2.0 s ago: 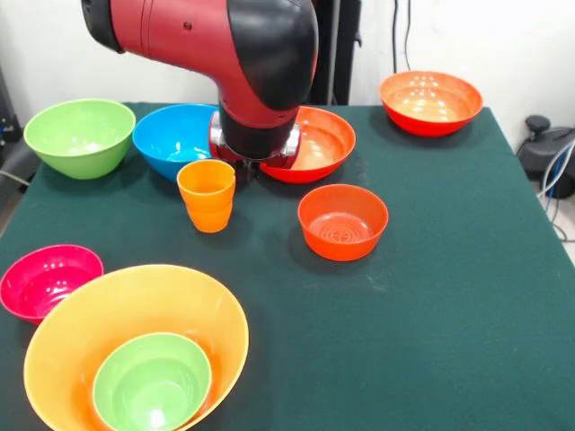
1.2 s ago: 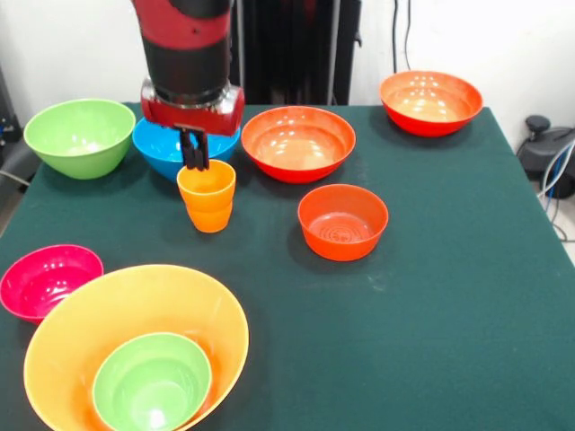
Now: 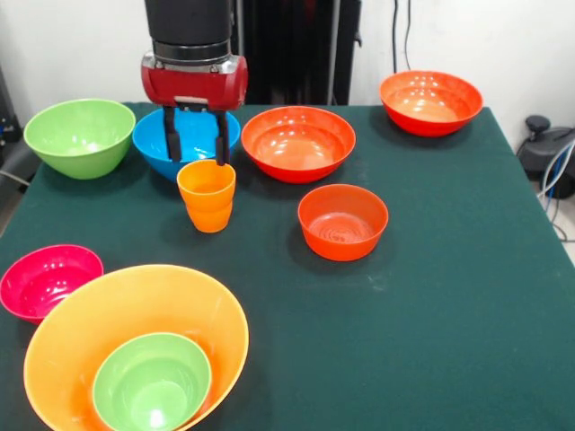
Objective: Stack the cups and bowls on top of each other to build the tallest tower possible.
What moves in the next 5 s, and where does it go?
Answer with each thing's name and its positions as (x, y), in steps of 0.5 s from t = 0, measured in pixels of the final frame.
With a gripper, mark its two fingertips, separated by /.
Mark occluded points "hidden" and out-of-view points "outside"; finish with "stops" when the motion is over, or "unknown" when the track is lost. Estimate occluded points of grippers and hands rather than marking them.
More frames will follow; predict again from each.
orange plastic cup: (207, 195) (207, 195) (208, 194) (232, 188) (254, 182) (266, 179) (265, 179) (267, 179) (269, 183) stops
blue bowl: (186, 144) (186, 144) (186, 144) (185, 142) (187, 134) stops
shallow red-orange bowl: (298, 145) (298, 145) (298, 145) (304, 136) (306, 132) stops
gripper: (216, 165)/(186, 162) (240, 155)/(208, 153) (261, 163)/(231, 161) (266, 171)/(238, 170) (265, 175)/(238, 174) (258, 174)/(233, 172) (233, 171)/(233, 171) (229, 170)/(226, 170) (242, 171)/(213, 169) (233, 189)/(204, 190) (263, 190)/(234, 194)

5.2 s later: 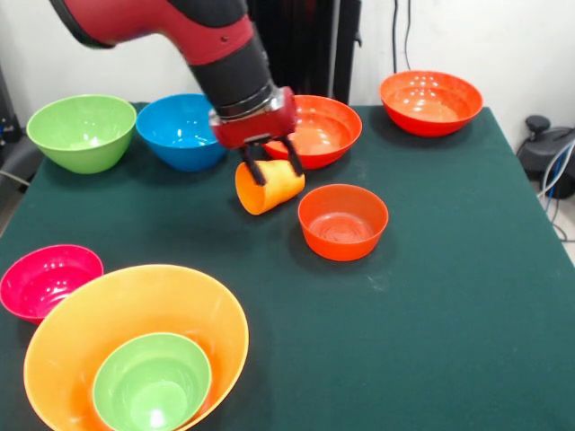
gripper: (290, 181)/(262, 187) (335, 147)/(309, 157) (336, 141)/(311, 151) (338, 138)/(313, 150) (331, 101)/(306, 118) (300, 114)/(274, 132) (257, 157)/(234, 173) (247, 191)/(226, 208) (268, 213)/(248, 230) (280, 200)/(260, 218) (274, 177)/(253, 196)

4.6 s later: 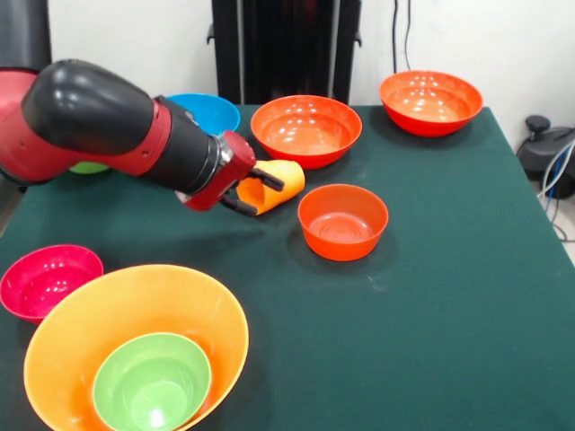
orange plastic cup: (269, 186) (269, 186) (269, 186) (269, 186) (269, 186) (269, 186) (270, 189) (263, 195) stops
gripper: (280, 192)/(260, 210) (264, 167)/(243, 186) (234, 158)/(213, 175) (234, 170)/(214, 185) (257, 165)/(238, 181) (260, 159)/(239, 176) (260, 165)/(237, 182) (256, 177)/(232, 194) (253, 181)/(228, 198) (251, 175)/(226, 193) (262, 168)/(237, 187)

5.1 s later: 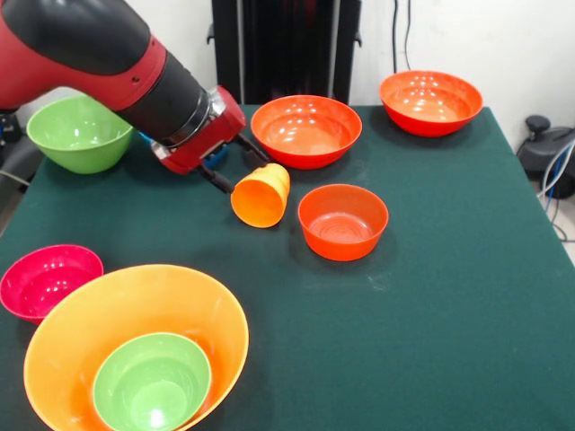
orange plastic cup: (261, 196) (261, 196) (261, 196) (262, 196) (263, 193) (259, 182) (250, 174) (221, 185) (210, 216) (220, 238) (197, 248)
gripper: (263, 168)/(238, 187) (285, 170)/(261, 190) (306, 176)/(283, 197) (310, 186)/(288, 205) (302, 191)/(280, 209) (298, 185)/(281, 199) (282, 160)/(282, 160) (262, 169)/(262, 169) (226, 229)/(226, 229) (281, 259)/(281, 259) (227, 252)/(227, 252)

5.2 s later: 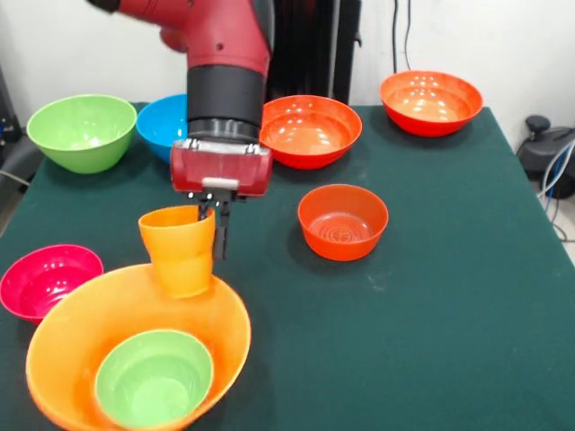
orange plastic cup: (179, 251) (150, 251) (138, 246) (154, 256) (155, 234) (146, 195) (155, 182) (177, 211) (199, 243) (206, 268) (202, 282)
large yellow-orange bowl: (138, 351) (163, 301) (171, 276) (175, 280) (185, 305) (198, 333) (198, 333) (198, 333) (198, 332) stops
small green bowl: (155, 381) (175, 311) (176, 283) (178, 287) (184, 303) (190, 320) (190, 320) (190, 320) (192, 319) stops
gripper: (216, 257)/(216, 257) (175, 264)/(175, 264) (162, 258)/(162, 258) (186, 274)/(186, 274) (206, 274)/(206, 274) (187, 221)/(187, 221) (197, 201)/(197, 201) (218, 226)/(218, 226) (236, 258)/(236, 258) (243, 283)/(243, 283) (240, 298)/(240, 298)

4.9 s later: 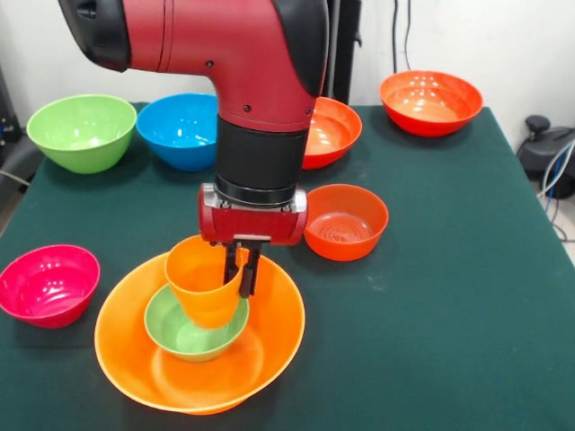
orange plastic cup: (206, 280) (189, 285) (177, 289) (183, 298) (199, 302) (196, 305) stops
gripper: (243, 295)/(243, 295) (227, 302)/(227, 302) (210, 303)/(210, 303) (216, 312)/(213, 312) (235, 313)/(198, 311) (234, 310)/(197, 307) (221, 257)/(181, 252) (205, 189)/(160, 182) (251, 144)/(207, 140) (327, 130)/(289, 130) (358, 130)/(326, 130)

